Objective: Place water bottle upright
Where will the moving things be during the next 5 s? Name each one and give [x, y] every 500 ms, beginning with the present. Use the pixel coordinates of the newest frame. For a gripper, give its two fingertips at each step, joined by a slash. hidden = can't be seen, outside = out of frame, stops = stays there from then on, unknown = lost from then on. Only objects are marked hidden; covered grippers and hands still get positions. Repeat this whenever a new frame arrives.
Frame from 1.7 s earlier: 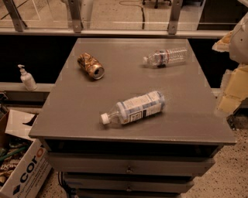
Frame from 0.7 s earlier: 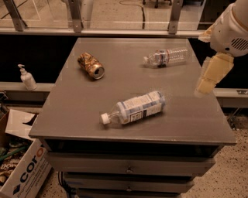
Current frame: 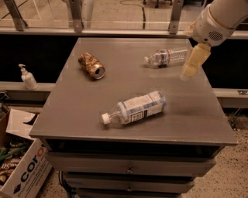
robot gripper with yellow fingers: [184, 79]/[184, 33] [174, 74]/[173, 34] [169, 73]/[167, 36] [165, 72]/[165, 36] [165, 74]/[164, 41] [166, 77]/[165, 45] [168, 77]/[166, 47] [169, 76]/[167, 50] [168, 70]/[167, 53] [167, 65]/[168, 54] [167, 63]/[169, 52]

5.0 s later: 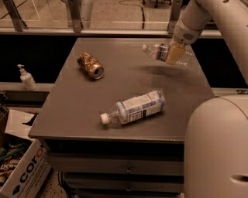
clear water bottle with red and blue label: [169, 55] [163, 51] [156, 48] [150, 46] [145, 49] [143, 50] [145, 49] [146, 48] [147, 49] [149, 52] [150, 54]
robot gripper with yellow fingers: [167, 63]/[169, 52] [160, 61]/[162, 49] [153, 58]/[155, 45] [146, 57]/[149, 43] [140, 59]/[145, 46] [138, 61]/[143, 48] [139, 59]/[144, 47] [140, 58]/[145, 47] [141, 60]/[146, 48] [143, 61]/[148, 50] [143, 64]/[148, 53]

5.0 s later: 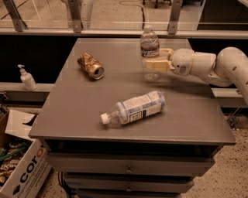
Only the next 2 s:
robot gripper with yellow fingers: [143, 64]/[148, 53] [144, 64]/[149, 53] [145, 67]/[151, 51] [146, 72]/[152, 49] [148, 76]/[154, 46]

